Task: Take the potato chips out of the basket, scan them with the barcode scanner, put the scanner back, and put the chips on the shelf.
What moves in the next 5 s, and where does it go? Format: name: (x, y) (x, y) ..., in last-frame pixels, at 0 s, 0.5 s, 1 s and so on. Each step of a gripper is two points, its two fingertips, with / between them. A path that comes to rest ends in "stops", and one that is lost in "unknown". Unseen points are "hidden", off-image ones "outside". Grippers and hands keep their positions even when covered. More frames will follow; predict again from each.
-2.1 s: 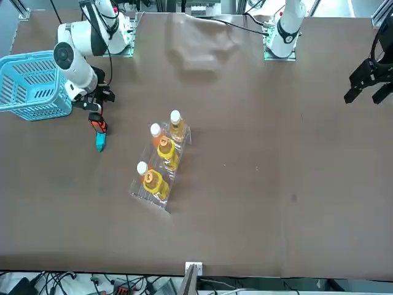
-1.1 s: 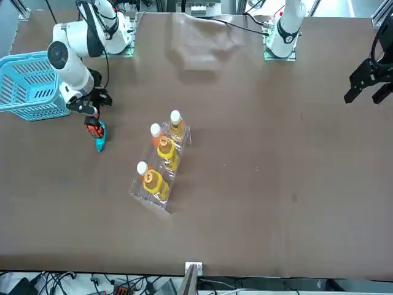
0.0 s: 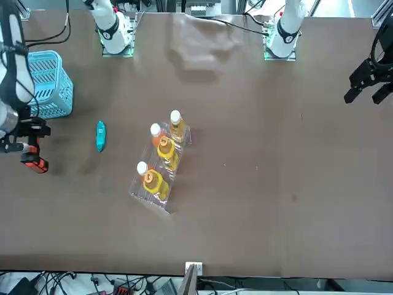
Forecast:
orange and black barcode scanner: (34, 149) (29, 154) (31, 156) (33, 157) stops
left gripper: (30, 141)/(39, 141) (24, 146)/(33, 146) (26, 148)/(35, 148) (28, 149)/(37, 149) (29, 150)/(39, 150) (29, 149)/(42, 150) (28, 148)/(45, 150) (26, 149)/(44, 151) (26, 147)/(45, 146) (56, 143)/(72, 143) (87, 139)/(98, 139)

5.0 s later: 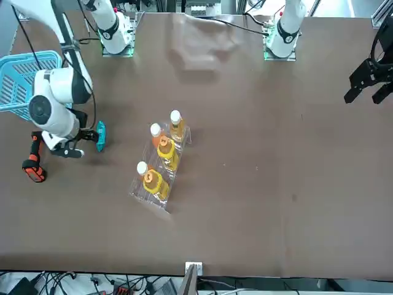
teal potato chip bag: (101, 136) (101, 136) (101, 136) (101, 136) (101, 136) (101, 137) (101, 138) (100, 139) (104, 140) (122, 141) (133, 144)
left gripper: (87, 139)/(98, 139) (91, 136)/(106, 136) (94, 136)/(108, 136) (95, 135)/(110, 136) (96, 135)/(111, 136) (98, 135)/(108, 136) (98, 135)/(105, 136) (97, 136)/(105, 137) (102, 137)/(110, 139) (120, 137)/(128, 140) (131, 140)/(139, 143)

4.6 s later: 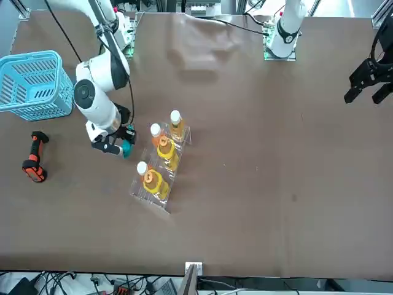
teal potato chip bag: (127, 141) (135, 145) (141, 148) (144, 149) (146, 149) (146, 149) (148, 150) (150, 151) stops
left gripper: (125, 138)/(133, 140) (133, 141)/(141, 144) (138, 144)/(146, 146) (141, 145)/(149, 147) (143, 145)/(151, 148) (144, 145)/(152, 148) (144, 144)/(153, 148) (145, 143)/(154, 149) (146, 144)/(154, 151) (142, 144)/(148, 153) (111, 138)/(117, 147)

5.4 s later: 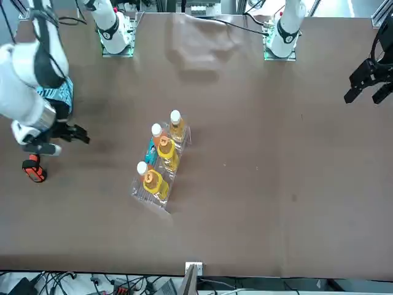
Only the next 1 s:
left gripper: (82, 132)/(88, 141) (42, 111)/(52, 120) (35, 101)/(44, 111)

